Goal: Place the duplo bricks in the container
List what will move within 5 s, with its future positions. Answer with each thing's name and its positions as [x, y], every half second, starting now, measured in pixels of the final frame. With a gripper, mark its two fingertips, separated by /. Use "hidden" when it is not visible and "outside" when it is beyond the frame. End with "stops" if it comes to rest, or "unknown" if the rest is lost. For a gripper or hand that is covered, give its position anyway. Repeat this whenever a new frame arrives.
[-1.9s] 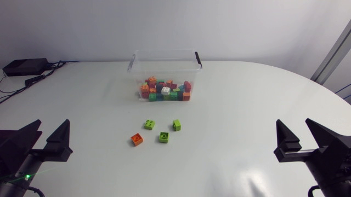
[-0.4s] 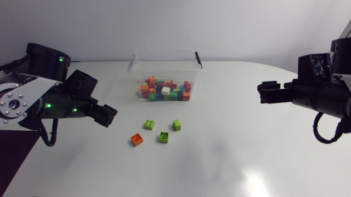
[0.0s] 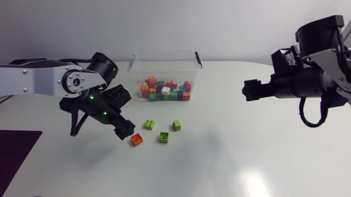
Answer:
orange duplo brick: [137, 139] [137, 139] hidden hidden [135, 111] [131, 74] [131, 47] [143, 47] [152, 84] stops
lime green duplo brick: [177, 125] [177, 125] [177, 125] [177, 125] [177, 125] [177, 125] [177, 125] [178, 125] [197, 85] [194, 59] [184, 40]
robot's left gripper: [119, 122]/[133, 137] [128, 133]/[138, 145] [132, 138]/[140, 148] [136, 141]/[140, 147] [133, 123]/[138, 129] [125, 71]/[131, 76] [126, 42]/[133, 45] [140, 49]/[147, 51] [140, 48]/[156, 53] [129, 62]/[144, 77] [138, 88]/[145, 110]
robot's right gripper: [240, 94]/[265, 91] [226, 104]/[247, 94] [210, 115]/[229, 104] [189, 121]/[208, 112] [175, 127]/[193, 120] [170, 128]/[186, 123] [171, 131]/[181, 127] [177, 130]/[181, 128] [193, 92]/[199, 91] [189, 64]/[195, 63] [180, 45]/[185, 45]

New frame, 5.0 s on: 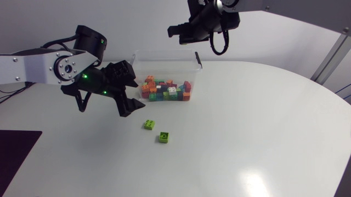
lime green duplo brick: [184, 40] hidden [181, 83] [181, 83] [181, 83] hidden hidden hidden hidden [181, 83] [181, 83]
lime green duplo brick: [149, 125] [149, 125] [149, 125] [149, 125] [149, 124] [138, 115] [134, 80] [133, 49] [141, 40] [149, 63] [155, 81]
lime green duplo brick: [164, 137] [164, 137] [164, 137] [164, 137] [164, 137] [164, 137] hidden [164, 138] [165, 135] [179, 111] [192, 55]
robot's left gripper: [138, 88]/[145, 110] [142, 104]/[143, 126] [146, 114]/[143, 135] [151, 116]/[147, 135] [150, 122]/[148, 128] [137, 116]/[135, 122] [129, 83]/[129, 90] [131, 48]/[134, 54] [140, 42]/[144, 47] [148, 38]/[155, 43] [139, 44]/[157, 52]
robot's right gripper: [180, 45]/[185, 45] [170, 51]/[176, 50] [165, 50]/[185, 44] [173, 62]/[190, 50] [187, 99]/[195, 78] [172, 135]/[176, 115] [162, 144]/[166, 127] [162, 146]/[166, 130] [165, 144]/[166, 138] [179, 112]/[181, 106] [191, 67]/[195, 62]

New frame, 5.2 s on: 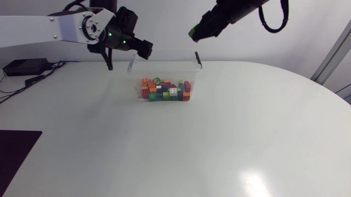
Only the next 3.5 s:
lime green duplo brick: [195, 33] [181, 28] [171, 62] [170, 83] stops
robot's left gripper: [132, 43]/[152, 53] [105, 50]/[129, 60] [83, 61]/[110, 72] [59, 68]/[89, 78] [44, 78]/[76, 89] [31, 86]/[66, 97] [29, 99]/[64, 108] [40, 115]/[72, 119]
robot's right gripper: [191, 43]/[197, 38] [177, 35]/[183, 32] [163, 59]/[173, 53] [173, 48]/[191, 38] [227, 34]/[255, 21] [289, 55]/[330, 44] [304, 87]/[349, 79] [282, 114]/[318, 111]

